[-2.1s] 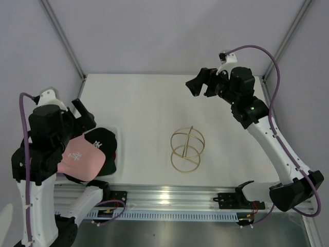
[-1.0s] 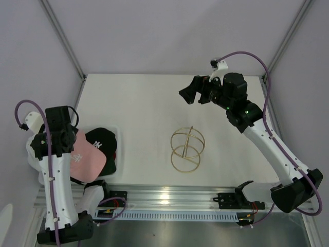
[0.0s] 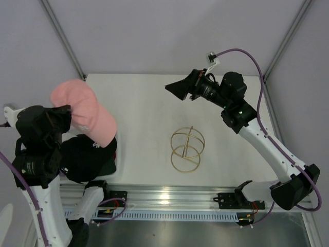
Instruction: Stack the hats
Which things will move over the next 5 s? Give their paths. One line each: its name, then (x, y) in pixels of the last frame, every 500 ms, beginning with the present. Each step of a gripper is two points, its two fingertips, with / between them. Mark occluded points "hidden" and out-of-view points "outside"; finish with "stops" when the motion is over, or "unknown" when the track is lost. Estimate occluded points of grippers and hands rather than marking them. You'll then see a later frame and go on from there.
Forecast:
pink LA cap: (83, 111) (112, 103) (120, 101) (120, 102) (135, 98) (157, 95) (161, 112) (180, 125) (189, 141) (193, 145) (192, 141)
robot's left gripper: (68, 105)/(68, 105) (99, 88)/(99, 88) (104, 89)/(104, 89) (102, 93)/(102, 93) (98, 101)/(98, 81) (95, 102)/(110, 91) (117, 108)/(125, 100) (130, 116)/(139, 109) (131, 121)/(142, 115) (130, 123)/(142, 118) (128, 124)/(141, 120)
robot's right gripper: (166, 86)/(176, 84) (141, 104)/(152, 97) (132, 118)/(146, 112) (130, 120)/(132, 119) (147, 102)/(147, 102) (171, 104)/(171, 104) (177, 121)/(177, 121) (198, 135)/(198, 135) (202, 147)/(202, 147) (207, 154)/(207, 154) (206, 151)/(206, 151)

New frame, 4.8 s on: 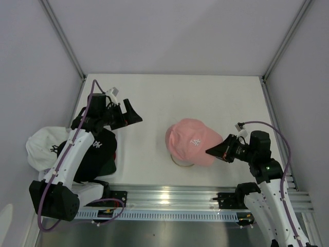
pink LA cap: (193, 142) (189, 139) (187, 138) (185, 136) (184, 136) (184, 138) (181, 138) (178, 137) stops
gold wire hat stand: (186, 144) (183, 141) (183, 141) (180, 139) (178, 137) stops
robot's left gripper: (128, 124)/(141, 120) (127, 123)/(141, 119) (130, 120)/(145, 117) (146, 111)/(160, 116) (160, 114)/(176, 122) (157, 112)/(174, 119) (153, 110)/(171, 117) (135, 116)/(153, 114) (136, 123)/(149, 120) (147, 123)/(158, 121) (151, 128)/(156, 127)
robot's right gripper: (207, 152)/(207, 152) (204, 152)/(205, 153) (207, 142)/(214, 148) (210, 141)/(215, 145) (210, 142)/(210, 142) (211, 143)/(211, 143) (211, 145)/(212, 146) (221, 123)/(230, 135) (221, 116)/(231, 124) (219, 121)/(230, 131) (219, 122)/(230, 131)

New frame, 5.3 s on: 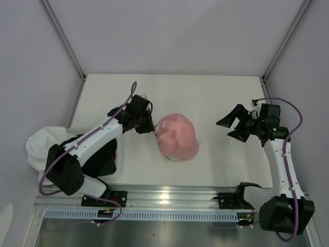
black NY cap: (89, 155) (89, 155) (89, 155) (89, 155) (89, 155) (89, 155) (88, 154) (107, 123) (140, 88) (153, 87) (156, 94)
robot's left gripper: (150, 131)/(154, 130) (149, 138)/(153, 137) (140, 140)/(153, 137) (127, 133)/(144, 127) (69, 139)/(84, 122) (74, 157)/(87, 141) (81, 149)/(81, 149) (88, 111)/(88, 111) (135, 67)/(135, 67) (148, 67)/(148, 67) (122, 79)/(139, 73)
robot's right gripper: (217, 123)/(228, 133) (212, 125)/(222, 134) (211, 122)/(223, 131) (210, 117)/(223, 124) (204, 114)/(216, 120) (202, 114)/(214, 120) (201, 115)/(213, 122) (195, 84)/(206, 88) (165, 88)/(174, 91) (167, 87)/(169, 88) (176, 96)/(176, 96)

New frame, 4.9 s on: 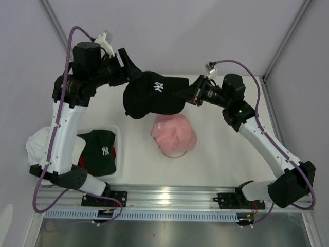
black NY cap: (154, 95) (161, 93) (162, 91) (161, 89) (161, 89) (162, 92) (163, 96) (167, 104) (177, 124) (184, 131) (183, 133)
robot's left gripper: (128, 76)/(141, 72) (106, 108)/(119, 98) (127, 102)/(134, 92) (139, 101)/(144, 92) (145, 101)/(149, 94) (149, 104)/(153, 99) (157, 108)/(158, 108) (149, 103)/(149, 103) (143, 109)/(143, 109) (148, 114)/(148, 114) (149, 117)/(149, 117)
robot's right gripper: (174, 94)/(174, 94) (182, 93)/(182, 93) (183, 96)/(183, 96) (181, 93)/(181, 93) (180, 93)/(180, 93) (180, 95)/(180, 95) (180, 96)/(180, 96) (182, 100)/(182, 100) (198, 128)/(198, 128) (207, 137)/(207, 137) (206, 138)/(206, 138)

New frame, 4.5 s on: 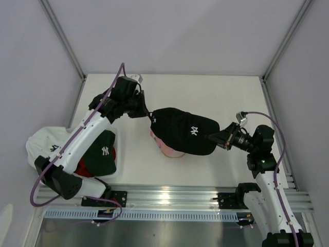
pink LA cap: (174, 135) (173, 136) (172, 137) (169, 137) (160, 137) (160, 137) (160, 137) (160, 137) (160, 138) (158, 138) (156, 143)
black NY cap: (184, 131) (183, 133) (181, 134) (176, 134) (163, 131) (162, 131) (162, 131) (162, 131) (162, 131) (159, 132) (157, 139)
gold wire hat stand: (175, 135) (175, 136) (174, 136) (172, 136) (161, 136) (160, 136) (160, 136) (160, 136) (160, 136) (159, 137) (157, 142)
robot's left gripper: (148, 113)/(148, 113) (149, 117)/(149, 117) (149, 124)/(149, 124) (144, 130)/(144, 130) (133, 140)/(135, 140) (119, 142)/(137, 137) (126, 148)/(137, 138) (136, 148)/(142, 141) (143, 145)/(143, 145) (141, 150)/(141, 150) (142, 162)/(142, 162)
robot's right gripper: (206, 136)/(206, 136) (206, 138)/(206, 138) (204, 139)/(204, 139) (201, 139)/(203, 142) (203, 143)/(205, 144) (202, 130)/(204, 133) (202, 124)/(205, 128) (203, 123)/(205, 127) (201, 124)/(203, 129) (193, 131)/(198, 135) (186, 132)/(190, 139)

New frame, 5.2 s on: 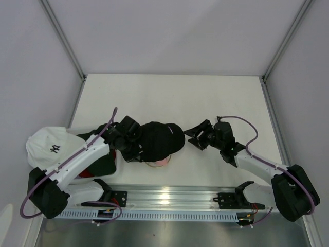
pink LA cap: (156, 145) (156, 144) (156, 143) (156, 141) (160, 134) (165, 130) stops
black NY cap: (158, 141) (158, 140) (159, 139) (160, 137) (165, 130) (169, 127) stops
gold wire hat stand: (157, 144) (156, 143) (156, 142) (156, 140) (161, 135) (166, 131) stops
robot's left gripper: (141, 161)/(141, 161) (135, 155)/(135, 155) (131, 148)/(132, 148) (132, 144)/(132, 144) (138, 130)/(138, 130) (132, 123)/(145, 124) (119, 117)/(138, 116) (56, 146)/(70, 128) (40, 157)/(47, 138) (50, 144)/(55, 135) (52, 130)/(52, 130)
robot's right gripper: (184, 132)/(188, 139) (183, 131)/(188, 137) (186, 133)/(186, 133) (186, 133)/(186, 133) (191, 130)/(191, 130) (195, 131)/(199, 133) (195, 130)/(205, 134) (197, 108)/(212, 112) (191, 109)/(205, 112) (187, 105)/(202, 108) (182, 93)/(196, 96)

